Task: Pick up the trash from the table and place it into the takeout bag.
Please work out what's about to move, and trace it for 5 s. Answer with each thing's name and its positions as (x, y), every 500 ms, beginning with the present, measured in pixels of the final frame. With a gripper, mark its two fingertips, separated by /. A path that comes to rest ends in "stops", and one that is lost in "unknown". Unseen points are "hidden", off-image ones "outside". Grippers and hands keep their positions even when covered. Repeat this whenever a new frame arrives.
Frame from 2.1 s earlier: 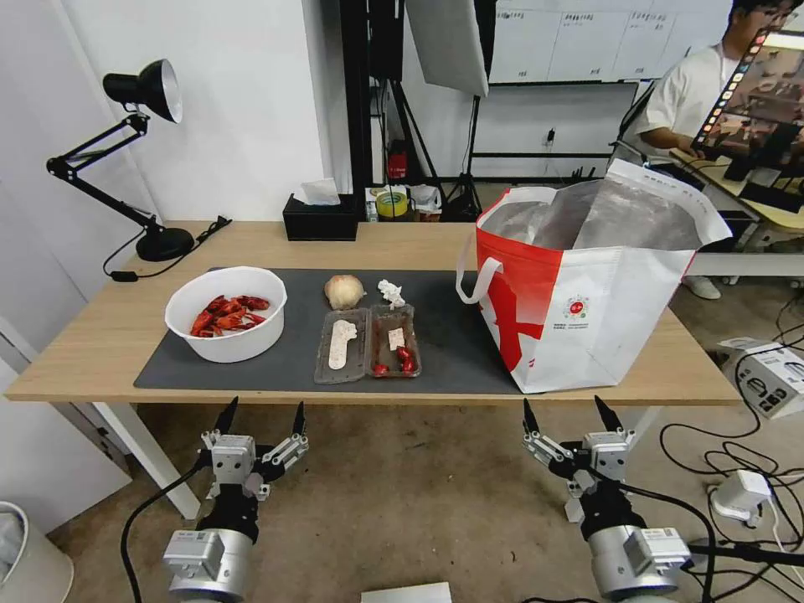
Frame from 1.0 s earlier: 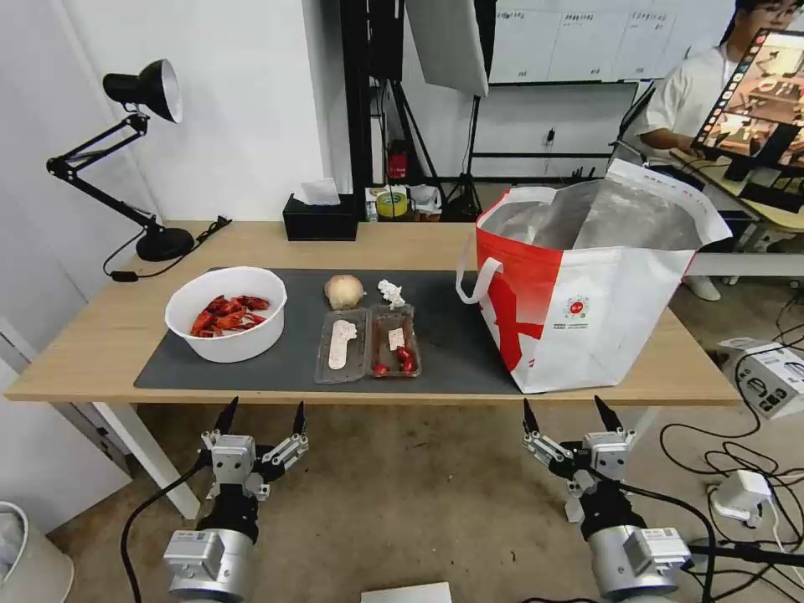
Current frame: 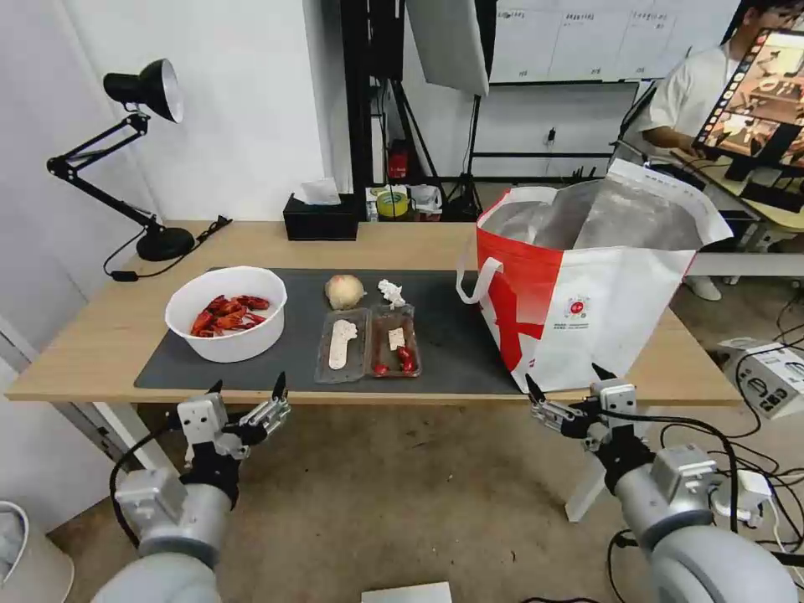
robot's left gripper: (219, 386)/(284, 375) (235, 390)/(297, 377) (258, 399)/(314, 382) (289, 400)/(334, 375) (300, 404)/(325, 361) (323, 399)/(340, 353) (338, 397)/(355, 352) (349, 394)/(367, 350) (352, 389)/(370, 345) stops
robot's right gripper: (593, 368)/(528, 379) (582, 370)/(521, 383) (571, 373)/(512, 384) (554, 370)/(497, 380) (524, 367)/(470, 381) (517, 365)/(463, 378) (518, 364)/(464, 378) (520, 366)/(467, 379) (521, 367)/(468, 379) (524, 369)/(471, 380) (529, 369)/(475, 380)

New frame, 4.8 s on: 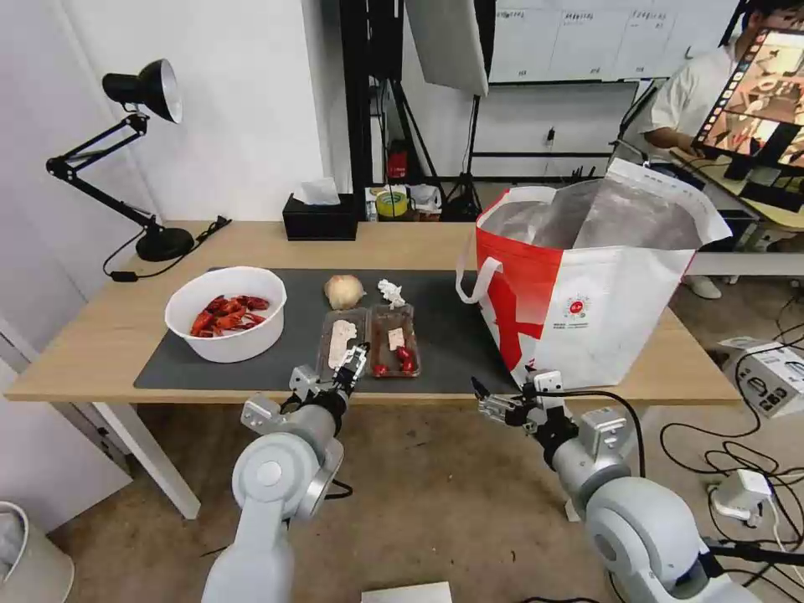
clear plastic clamshell box: (368, 344) (366, 344) (367, 343) (368, 339) (374, 338) (382, 338) (389, 338) stops
robot's left gripper: (352, 387)/(369, 344) (344, 386)/(360, 342) (344, 378)/(358, 334) (341, 365)/(353, 321) (336, 351)/(348, 306) (351, 342)/(363, 298) (377, 335)/(391, 291) (364, 330)/(390, 294) (350, 317)/(380, 316) (378, 329)/(379, 330) (395, 341)/(395, 342)
robot's right gripper: (528, 370)/(474, 381) (525, 371)/(472, 382) (523, 374)/(470, 384) (522, 374)/(470, 385) (521, 376)/(469, 386) (520, 376)/(468, 387) (541, 369)/(486, 379) (551, 368)/(495, 377) (526, 358)/(476, 358) (505, 359)/(460, 353) (499, 358)/(456, 352)

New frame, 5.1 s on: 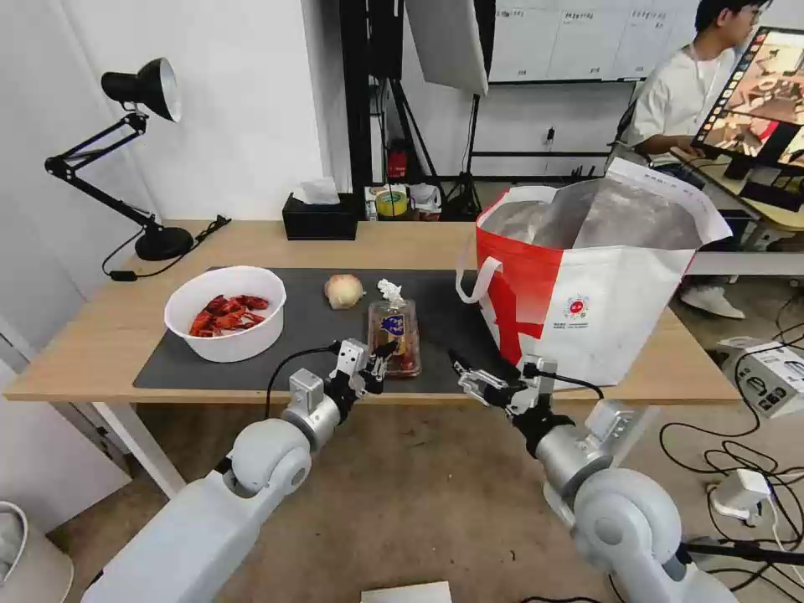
robot's left gripper: (395, 343)/(395, 343) (394, 350)/(395, 350) (388, 349)/(388, 349) (390, 350)/(390, 350) (385, 349)/(385, 349) (385, 351)/(385, 351) (388, 348)/(388, 349) (390, 347)/(391, 347) (389, 344)/(390, 344) (386, 342)/(387, 342) (367, 341)/(367, 342)
robot's right gripper: (496, 359)/(452, 353) (476, 347)/(440, 334) (456, 330)/(426, 307) (441, 336)/(410, 312) (427, 336)/(396, 312) (418, 331)/(384, 308) (412, 336)/(377, 312) (405, 338)/(372, 315) (399, 337)/(384, 327) (400, 333)/(399, 332) (399, 330)/(399, 329)

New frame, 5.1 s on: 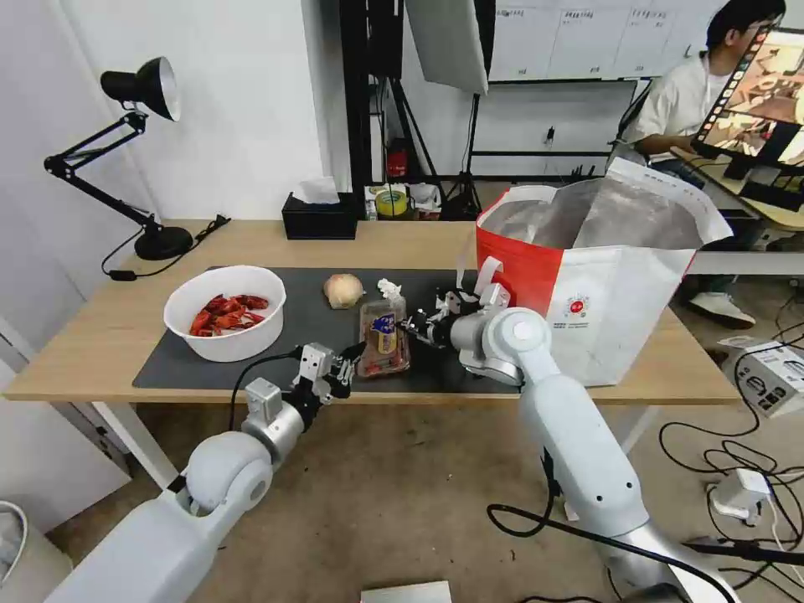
clear plastic clamshell box: (383, 337) (391, 293) (398, 249) (479, 215) (560, 182) (581, 199) (567, 224) hidden hidden hidden hidden
robot's left gripper: (364, 344)/(364, 344) (318, 346)/(345, 355) (270, 350)/(324, 363) (267, 356)/(321, 368) (281, 361)/(334, 373) (297, 362)/(349, 374) (301, 364)/(354, 376) (300, 365)/(353, 377) (295, 362)/(348, 374) (279, 355)/(333, 366) (260, 360)/(316, 372)
robot's right gripper: (398, 325)/(398, 325) (396, 318)/(395, 318) (420, 230)/(420, 230) (491, 155)/(491, 155) (612, 138)/(612, 138) (607, 187)/(607, 187) (588, 216)/(588, 216) (595, 223)/(581, 208) (587, 201)/(552, 172) (553, 197)/(502, 206) (516, 267)/(466, 297)

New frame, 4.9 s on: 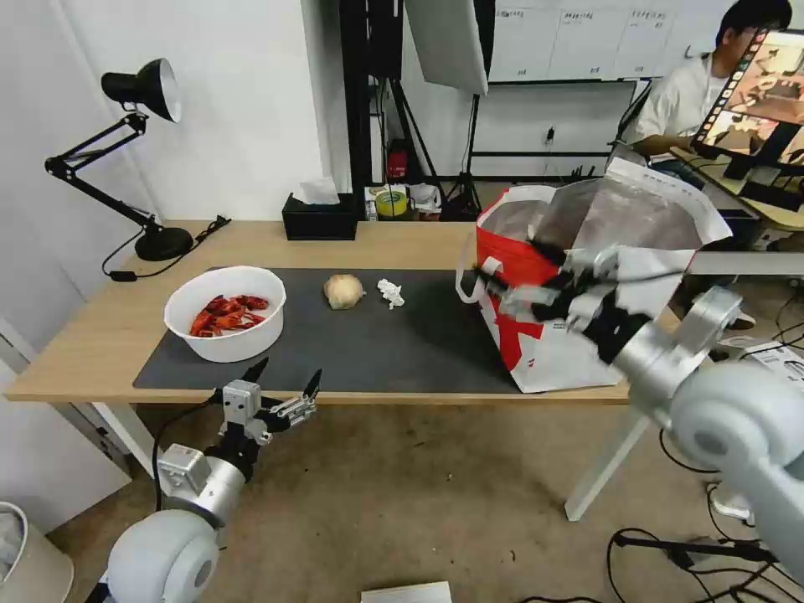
robot's left gripper: (265, 361)/(320, 372) (242, 369)/(299, 379) (239, 382)/(295, 391) (233, 392)/(289, 400) (237, 396)/(291, 405) (236, 391)/(291, 401) (235, 391)/(290, 400) stops
robot's right gripper: (525, 248)/(474, 276) (510, 310)/(459, 337) (532, 355)/(480, 368) (523, 384)/(472, 393) (520, 387)/(469, 396) (508, 386)/(458, 397) (471, 357)/(422, 374) (448, 318)/(399, 334) (433, 300)/(384, 309) (430, 289)/(383, 296) (425, 284)/(380, 289)

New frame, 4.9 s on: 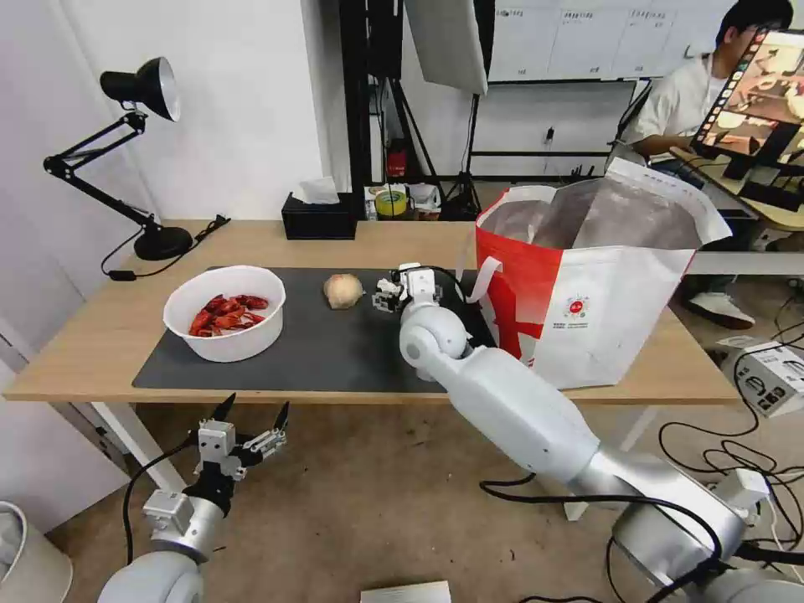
crumpled white tissue: (391, 294) hidden hidden hidden hidden hidden (394, 282) (405, 255) (416, 227) (441, 199) (524, 173)
robot's left gripper: (233, 397)/(288, 405) (233, 397)/(289, 404) (235, 396)/(291, 404) (238, 398)/(294, 406) (241, 398)/(296, 407) (243, 401)/(298, 409) (243, 399)/(299, 407) (243, 400)/(299, 408) (242, 410)/(299, 416) (243, 410)/(300, 416) (249, 412)/(305, 417)
robot's right gripper: (427, 286)/(382, 291) (414, 283)/(370, 288) (418, 284)/(375, 289) (419, 288)/(376, 293) (420, 292)/(380, 297) (411, 294)/(389, 297) (403, 298)/(401, 298) (400, 288)/(400, 288) (401, 266)/(401, 266) (437, 197)/(437, 197) (517, 167)/(516, 167)

